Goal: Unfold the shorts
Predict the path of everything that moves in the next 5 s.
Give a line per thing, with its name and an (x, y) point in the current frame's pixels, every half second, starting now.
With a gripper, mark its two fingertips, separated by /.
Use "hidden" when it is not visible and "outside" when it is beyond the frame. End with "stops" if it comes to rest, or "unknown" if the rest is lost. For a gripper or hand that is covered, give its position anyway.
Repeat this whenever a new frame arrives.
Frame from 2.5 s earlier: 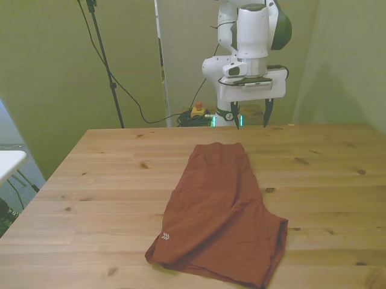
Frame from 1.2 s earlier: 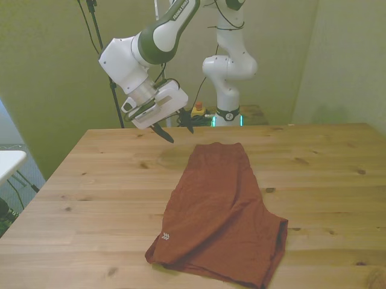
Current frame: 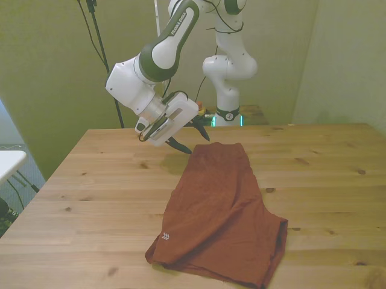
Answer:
rust-brown shorts: (220, 218) (220, 218) (220, 218) (220, 217) (220, 214) (221, 213) (223, 214) (225, 215) (227, 214) (230, 213) (232, 213)
gripper: (190, 151)/(207, 139) (193, 149)/(205, 141) (197, 148)/(203, 143) (198, 143)/(198, 143) (215, 126)/(215, 126) (225, 120)/(225, 119) (235, 123)/(235, 123) (249, 131)/(249, 131) (265, 134)/(265, 134) (280, 134)/(280, 134) (291, 136)/(291, 136)

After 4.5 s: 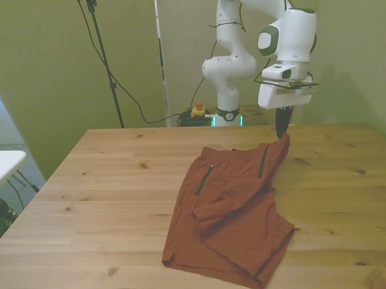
rust-brown shorts: (230, 213) (232, 213) (233, 213) (233, 214) (233, 214) (233, 214) (233, 214) (233, 214) (233, 214) (233, 214) (238, 214)
gripper: (280, 134)/(280, 134) (291, 136)/(291, 136) (297, 136)/(301, 134) (258, 138)/(280, 135) (221, 175)/(256, 177) (222, 204)/(254, 210) (215, 213)/(244, 221) (223, 218)/(248, 222) (225, 219)/(246, 222) (236, 216)/(237, 216) (247, 215)/(247, 215)

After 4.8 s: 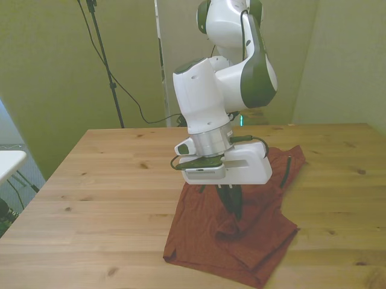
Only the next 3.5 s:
rust-brown shorts: (233, 214) (244, 215) (254, 216) (265, 217) (267, 217) stops
gripper: (236, 216)/(236, 216) (284, 214)/(284, 214) (328, 226)/(328, 226) (363, 221)/(363, 221) (379, 219)/(379, 219) (383, 218)/outside (348, 204)/(374, 201) (296, 142)/(328, 138)

